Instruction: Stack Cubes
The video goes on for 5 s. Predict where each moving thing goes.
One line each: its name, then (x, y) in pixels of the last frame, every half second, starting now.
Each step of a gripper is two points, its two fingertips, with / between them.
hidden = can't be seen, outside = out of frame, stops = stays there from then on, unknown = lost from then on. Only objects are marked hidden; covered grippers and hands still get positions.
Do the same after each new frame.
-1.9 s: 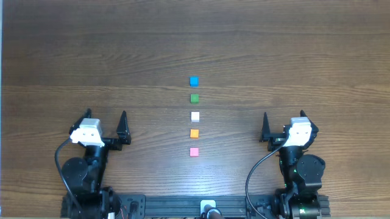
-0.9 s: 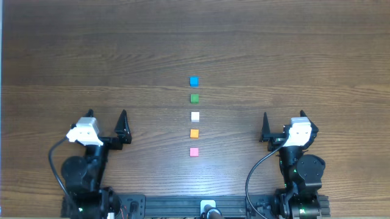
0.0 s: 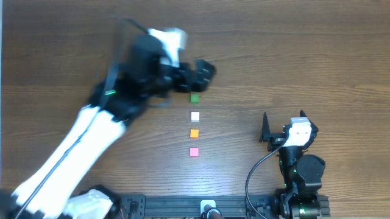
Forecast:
robot's left gripper: (188, 71)/(215, 70) (199, 127)/(226, 118) (186, 148)/(214, 139) (188, 146)/(216, 141) (184, 152)/(212, 148) (185, 154)/(214, 153) (184, 156)/(211, 155) (186, 155)/(208, 154) (189, 156)/(203, 155) (191, 156)/(201, 155) (191, 155)/(200, 155)

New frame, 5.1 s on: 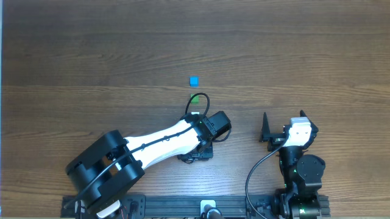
robot's left gripper: (191, 155)/(200, 155) (189, 156)/(198, 155) (191, 155)/(197, 155) (191, 155)/(197, 155) (191, 147)/(197, 147) (192, 139)/(198, 139) (193, 108)/(199, 108) (195, 111)/(200, 111) (194, 116)/(199, 115) stops

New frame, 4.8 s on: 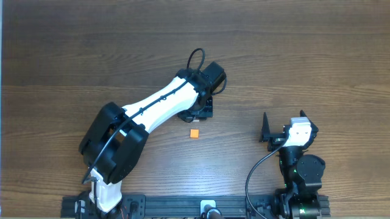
robot's left gripper: (194, 116)/(200, 116) (194, 117)/(200, 117) (193, 116)/(199, 116) (194, 117)/(200, 117) (195, 117)/(200, 117) (194, 118)/(201, 117) (194, 118)/(202, 117) (191, 118)/(205, 117) (189, 118)/(207, 116) (189, 126)/(208, 124) (187, 142)/(205, 140)

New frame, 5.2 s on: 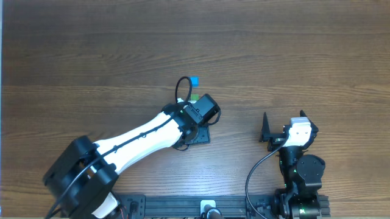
robot's left gripper: (186, 139)/(203, 136) (188, 137)/(204, 136) (188, 137)/(204, 136) (188, 136)/(203, 136) (188, 135)/(203, 135) (189, 134)/(200, 135) (190, 134)/(199, 135) (191, 135)/(199, 135) (191, 135)/(198, 135) (192, 136)/(198, 136) (195, 135)/(200, 135)

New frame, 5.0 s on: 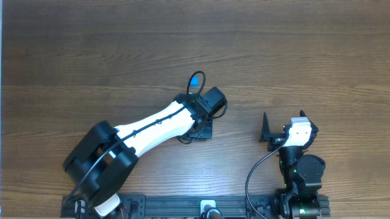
robot's left gripper: (195, 135)/(200, 135) (198, 116)/(204, 115) (193, 110)/(199, 110) (194, 111)/(200, 110) (194, 111)/(200, 111) (194, 111)/(200, 111) (194, 111)/(200, 111) (194, 112)/(200, 111) (194, 113)/(200, 112) (193, 113)/(202, 113) (190, 113)/(206, 112)

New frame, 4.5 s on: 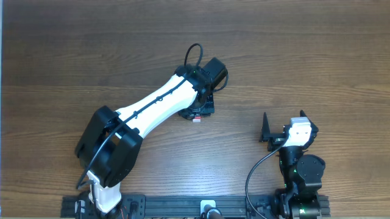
robot's left gripper: (193, 113)/(202, 113) (190, 113)/(206, 112) (188, 99)/(216, 95) (166, 68)/(198, 59) (93, 56)/(125, 50) (74, 97)/(106, 93) (91, 106)/(123, 107) (98, 108)/(129, 112) stops

